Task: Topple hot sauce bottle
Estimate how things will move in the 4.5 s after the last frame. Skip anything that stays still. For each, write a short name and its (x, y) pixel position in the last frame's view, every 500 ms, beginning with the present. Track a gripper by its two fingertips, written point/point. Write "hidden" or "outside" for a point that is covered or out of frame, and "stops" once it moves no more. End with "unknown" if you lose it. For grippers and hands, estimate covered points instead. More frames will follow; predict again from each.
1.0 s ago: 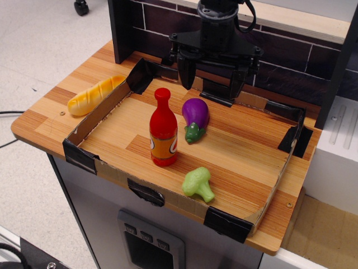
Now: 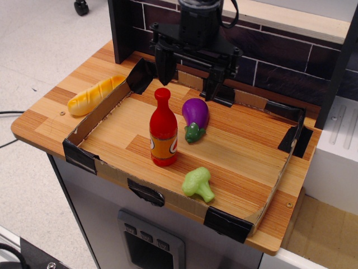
red hot sauce bottle: (163, 133) (165, 134) (167, 135) (161, 131) (148, 126) (150, 137) (153, 145) (155, 145) (156, 146) (153, 147)
black robot gripper: (165, 85)/(209, 101) (158, 97)/(194, 112) (159, 108)/(183, 117) (155, 105)/(175, 113) (139, 96)/(161, 99) (140, 101)/(162, 101) (142, 107)/(162, 107) (147, 110)/(167, 112) (143, 118)/(166, 118) (120, 110)/(161, 109)

